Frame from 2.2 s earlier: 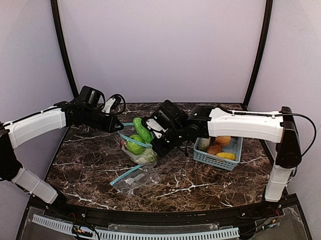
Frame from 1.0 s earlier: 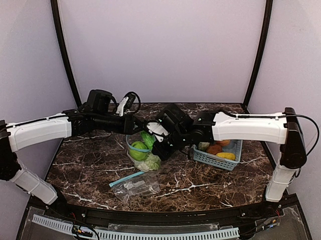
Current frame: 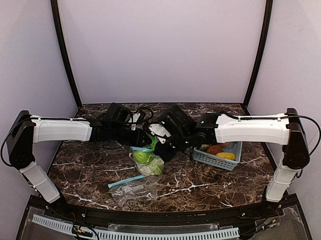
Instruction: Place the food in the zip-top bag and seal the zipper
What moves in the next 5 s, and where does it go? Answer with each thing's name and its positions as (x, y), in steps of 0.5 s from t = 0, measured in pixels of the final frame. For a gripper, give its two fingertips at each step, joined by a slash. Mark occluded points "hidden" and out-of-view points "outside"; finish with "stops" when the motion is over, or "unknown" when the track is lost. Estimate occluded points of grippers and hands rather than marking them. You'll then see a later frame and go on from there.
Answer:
large clear zip-top bag: (147, 157) (150, 156) (151, 157) (152, 160) (153, 159) (154, 159) (155, 159) stops
small clear zip-top bag: (134, 190) (137, 190) (137, 190) (137, 193) stops
bumpy green cucumber: (154, 144) (154, 142) (156, 144) (156, 147) (154, 146) (155, 146) (156, 146) (157, 145) (159, 144) (161, 145) (162, 145)
green apple: (143, 155) (147, 155) (147, 155) (149, 158) (150, 159) (151, 159) (151, 159) (152, 159) stops
red apple: (139, 155) (140, 153) (141, 154) (143, 156) (143, 158) (143, 158) stops
pale green and white cabbage: (152, 167) (156, 167) (157, 167) (158, 171) (160, 171) (161, 171) stops
robot's left gripper: (147, 142)/(151, 142) (147, 124)/(151, 124) (156, 136)/(159, 135) (154, 144)/(157, 144) (137, 120)/(148, 120) (130, 137)/(141, 136) (138, 143)/(145, 141) (143, 144)/(144, 144) (144, 140)/(144, 140) stops
robot's right gripper: (156, 152)/(156, 152) (160, 153)/(161, 152) (161, 152)/(161, 152) (161, 155)/(162, 154) (163, 154)/(163, 153) (164, 155)/(165, 154) (165, 155)/(165, 155) (165, 155)/(166, 154) (164, 150)/(179, 139) (162, 141)/(178, 133) (158, 136)/(168, 131)

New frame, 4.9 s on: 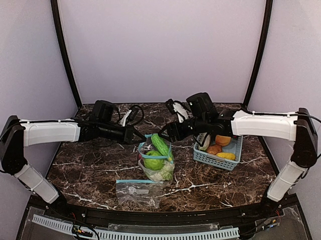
large clear zip-top bag: (156, 158) (157, 158) (157, 158) (157, 156) (156, 155) (156, 155) (156, 156) (155, 157) (154, 157) (151, 157) (147, 155)
small clear zip-top bag: (139, 194) (140, 194) (140, 194) (139, 193) (139, 192) (139, 192) (137, 192) (135, 193) stops
bumpy green cucumber: (161, 145) (162, 145) (163, 145) (164, 144) (164, 143) (164, 144) (164, 147) (162, 148) (160, 148) (157, 146) (152, 145)
green apple: (154, 160) (155, 160) (155, 160) (156, 157) (154, 156) (154, 157) (152, 157) (152, 158) (152, 158) (149, 157) (144, 155)
red apple: (145, 158) (145, 158) (145, 158) (145, 154) (145, 152) (145, 152) (145, 152) (143, 152) (141, 152) (138, 153) (136, 153)
pale green and white cabbage: (162, 172) (163, 172) (163, 172) (161, 170) (160, 169) (160, 169) (159, 171) (156, 172) (154, 172) (151, 171) (148, 170)
robot's left gripper: (146, 140)/(146, 140) (146, 140)/(146, 140) (146, 139)/(146, 139) (145, 134)/(146, 134) (146, 135)/(146, 135) (146, 135)/(147, 135) (146, 134)/(146, 134) (146, 135)/(146, 135) (146, 133)/(146, 133) (142, 134)/(143, 134) (135, 133)/(135, 133)
robot's right gripper: (159, 135)/(170, 130) (156, 141)/(163, 138) (156, 144)/(160, 142) (160, 144)/(166, 140) (161, 137)/(168, 132) (157, 141)/(164, 136) (157, 144)/(161, 140) (154, 146)/(158, 142) (154, 148)/(159, 144) (153, 150)/(163, 143) (164, 144)/(174, 137)

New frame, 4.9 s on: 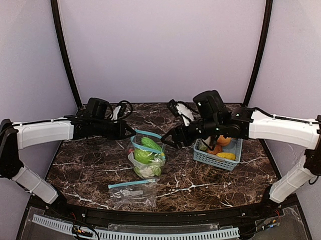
large clear zip-top bag: (147, 155) (147, 155) (147, 155) (146, 155) (145, 159) (145, 160) (146, 162) (148, 164) stops
bumpy green cucumber: (152, 145) (151, 145) (151, 145) (150, 146) (147, 148) (146, 149) (148, 149) (149, 151) stops
green apple: (144, 155) (144, 155) (144, 155) (143, 155) (143, 160) (143, 161) (145, 162) (146, 162) stops
red apple: (136, 153) (136, 153) (136, 153) (135, 154) (135, 160) (134, 161) (135, 163) stops
pale green and white cabbage: (148, 170) (148, 170) (148, 170) (149, 170) (153, 172) (154, 173) (156, 173) stops
robot's left gripper: (135, 133)/(135, 133) (134, 133)/(135, 133) (134, 133)/(135, 133) (133, 132)/(133, 132) (117, 139)/(121, 139) (116, 122)/(122, 130) (154, 142)/(154, 149) (162, 147)/(162, 152) (163, 152)/(162, 156) (164, 153)/(164, 158) (164, 155)/(164, 156)
robot's right gripper: (162, 141)/(173, 133) (166, 157)/(172, 153) (163, 159)/(166, 157) (163, 157)/(163, 157) (163, 157)/(163, 157) (162, 158)/(162, 158) (164, 157)/(164, 157) (165, 157)/(165, 157) stops

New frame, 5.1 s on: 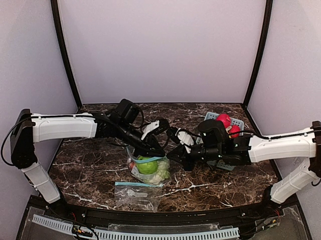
large clear zip-top bag: (149, 165) (152, 163) (157, 163) (161, 162) (155, 165) (149, 168) (149, 167) (151, 166) (159, 162) (159, 159) (160, 159)
bumpy green cucumber: (149, 153) (152, 153) (154, 153) (155, 153) (152, 155) (149, 158) (149, 157) (150, 156) (155, 153) (157, 151) (157, 150)
green apple: (147, 164) (152, 164) (155, 163) (157, 162) (152, 165) (148, 168) (148, 168) (149, 167) (155, 162) (156, 158) (156, 157)
red apple: (136, 166) (142, 169) (145, 170) (149, 170) (143, 171) (137, 173) (138, 172) (139, 172) (146, 170) (147, 167) (147, 166)
pale green and white cabbage: (159, 173) (165, 171) (169, 169) (172, 168) (167, 172) (162, 176) (162, 175) (163, 174) (170, 168) (171, 165) (171, 164)
robot's left gripper: (164, 154)/(164, 156) (166, 149)/(166, 150) (166, 148)/(166, 150) (164, 147)/(164, 148) (161, 154)/(161, 155) (160, 156)/(159, 158) (160, 156)/(160, 157) (160, 154)/(160, 156) (162, 148)/(162, 150) (163, 145)/(163, 146) (163, 144)/(163, 146)
robot's right gripper: (168, 156)/(168, 156) (171, 150)/(171, 150) (175, 149)/(175, 149) (177, 148)/(177, 148) (171, 156)/(177, 146) (168, 159)/(173, 151) (163, 158)/(166, 151) (164, 157)/(164, 157) (169, 150)/(169, 149) (174, 145)/(174, 145) (175, 144)/(175, 144)

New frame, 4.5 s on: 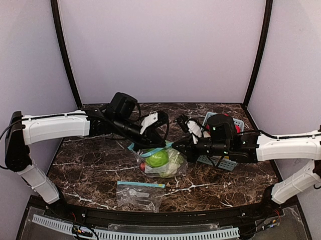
green apple: (156, 158) (156, 157) (158, 161) (159, 166) (159, 166) (161, 165) (165, 161) (165, 156) (163, 160) (164, 163) (164, 162)
red apple: (147, 166) (147, 166) (148, 168) (147, 172) (147, 172) (148, 171) (152, 170) (154, 169) (148, 169) stops
pale green and white cabbage: (171, 164) (171, 164) (171, 168) (171, 173) (171, 173) (171, 172) (169, 167) (163, 163) (160, 166) stops
robot's left gripper: (163, 144)/(163, 146) (163, 144)/(163, 146) (165, 150)/(165, 152) (161, 147)/(163, 159) (147, 136)/(150, 146) (150, 143)/(151, 145) (149, 142)/(149, 142) (149, 148)/(149, 148) (149, 145)/(149, 145) (151, 150)/(152, 150) (150, 148)/(150, 148)
robot's right gripper: (174, 145)/(174, 144) (175, 144)/(175, 144) (176, 151)/(176, 151) (178, 156)/(178, 156) (178, 157)/(178, 157) (178, 157)/(179, 157) (182, 140)/(182, 140) (171, 130)/(179, 126) (167, 138)/(176, 130) (160, 159)/(164, 149) (156, 160)/(158, 149)

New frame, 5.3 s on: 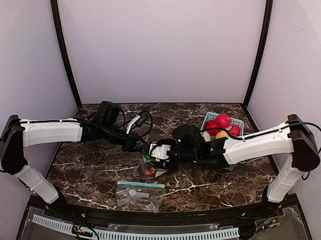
large clear zip-top bag: (154, 162) (153, 158) (153, 156) (155, 153) (155, 152) (157, 150) (157, 147) stops
bumpy green cucumber: (153, 155) (157, 146) (156, 144) (156, 140) (157, 139) (166, 131) (191, 123) (227, 136) (232, 144) (233, 146) (233, 146)
green apple: (164, 162) (164, 159) (162, 158) (162, 154) (162, 156) (159, 152) (159, 147) stops
red apple: (149, 170) (148, 167) (146, 164) (146, 159) (143, 158) (144, 154) stops
pale green and white cabbage: (160, 167) (160, 164) (160, 163) (160, 161) (160, 161) (162, 159) (160, 157) stops
robot's left gripper: (151, 148)/(151, 149) (150, 144)/(151, 146) (137, 132)/(144, 144) (143, 147)/(147, 155) (145, 150)/(145, 150) (143, 146)/(144, 147) stops
robot's right gripper: (150, 162)/(152, 148) (149, 152)/(151, 146) (151, 147)/(154, 141) (154, 142)/(157, 137) (156, 141)/(160, 137) (162, 136)/(165, 132) (191, 113)/(196, 111) (226, 129)/(231, 129) (226, 133)/(240, 135) (204, 130)/(213, 125) (187, 143)/(192, 138)

